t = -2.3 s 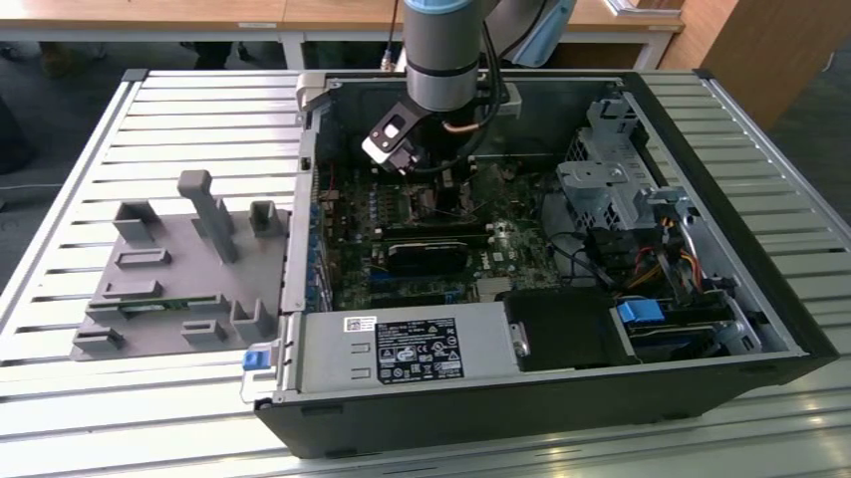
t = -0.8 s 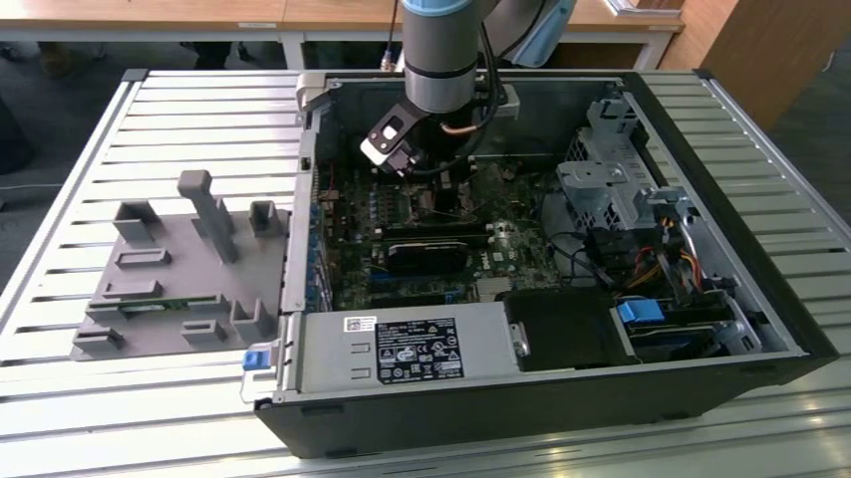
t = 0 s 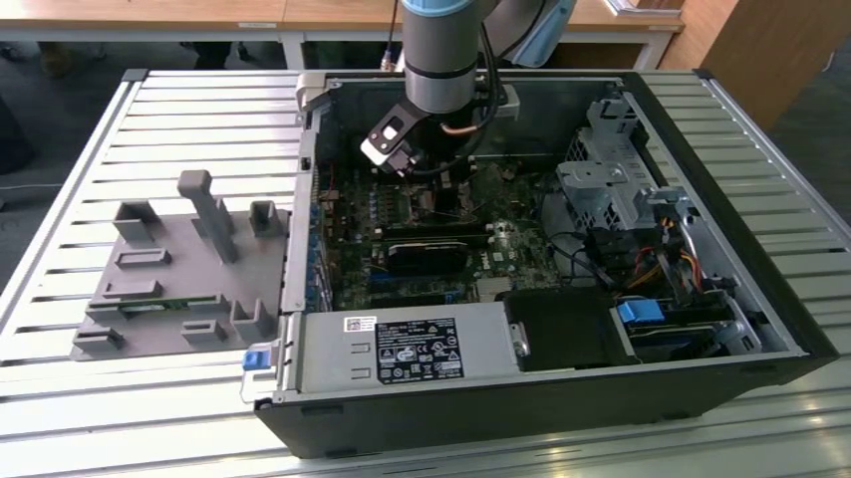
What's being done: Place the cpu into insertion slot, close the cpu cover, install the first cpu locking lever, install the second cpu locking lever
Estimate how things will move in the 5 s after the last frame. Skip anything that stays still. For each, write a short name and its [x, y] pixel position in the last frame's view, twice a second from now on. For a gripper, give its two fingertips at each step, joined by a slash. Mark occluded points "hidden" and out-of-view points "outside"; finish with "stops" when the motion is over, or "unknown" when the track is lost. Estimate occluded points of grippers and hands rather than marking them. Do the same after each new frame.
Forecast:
gripper: [440, 222]/[435, 195] [440, 222]/[435, 195] [440, 221]/[435, 194] [441, 218]/[436, 191] [440, 214]/[437, 193] [439, 207]/[438, 199] [438, 203]/[438, 202] stops

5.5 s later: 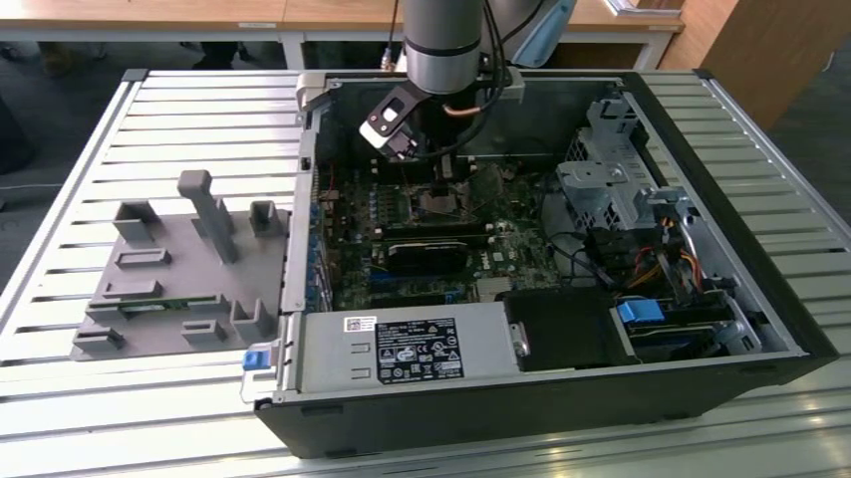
gripper: [439, 198]/[439, 198] [439, 198]/[439, 197] [439, 197]/[439, 196] [439, 195]/[439, 195] [439, 194]/[439, 194] [439, 193]/[439, 193] [440, 191]/[440, 191] [440, 188]/[440, 187] [441, 183]/[441, 183] stops

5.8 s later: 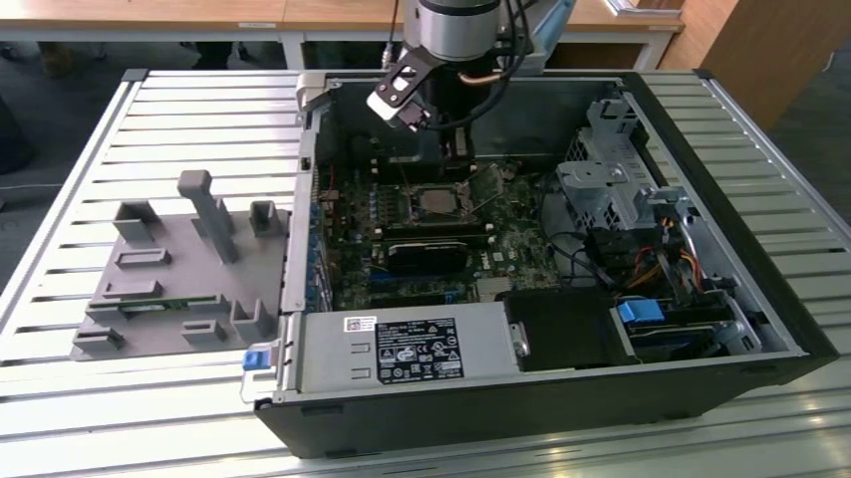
gripper: [451, 182]/[451, 182] [460, 181]/[460, 181] [464, 178]/[464, 178] [469, 178]/[469, 178] [471, 178]/[471, 178] [472, 178]/[472, 178] [473, 178]/[473, 178] [475, 177]/[475, 177] [477, 177]/[477, 176] [482, 176]/[482, 176] [488, 176]/[488, 175]

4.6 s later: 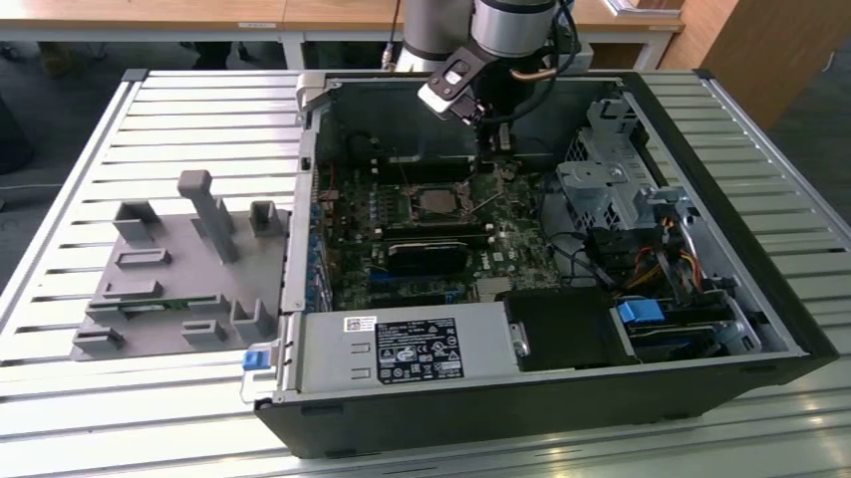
gripper: [483, 176]/[483, 176] [488, 176]/[488, 175] [496, 176]/[496, 175] [501, 175]/[501, 175] [505, 174]/[505, 174] [509, 175]/[509, 174] [511, 174]/[511, 174] [513, 176]/[513, 176] stops

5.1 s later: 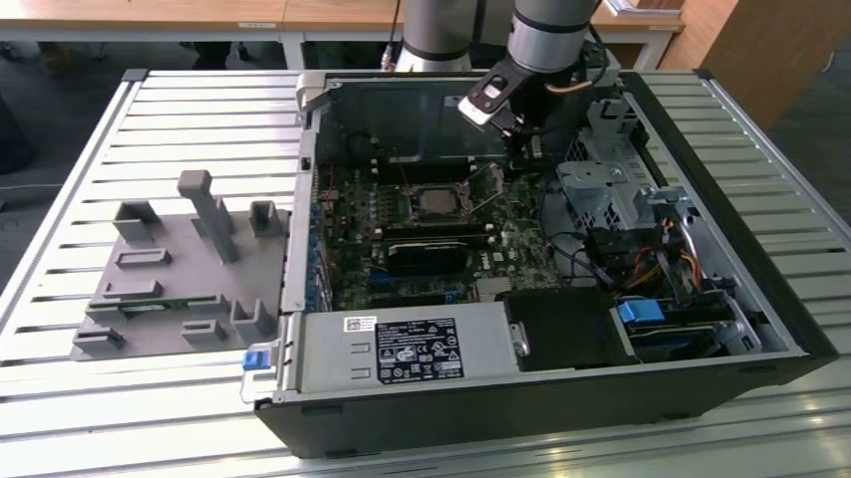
metal CPU socket cover: [484, 187] [484, 187] [484, 187] [483, 187] [481, 185] [478, 184] [475, 183] [472, 182] [469, 182] stops
gripper: [509, 181]/[509, 181] [508, 181]/[507, 181] [507, 181]/[506, 181] [504, 182]/[504, 181] [500, 182]/[500, 181] [496, 182]/[496, 182] [491, 182]/[491, 182] [486, 183]/[485, 182] [483, 183]/[482, 182] [479, 183]/[479, 183] [474, 183]/[474, 183]

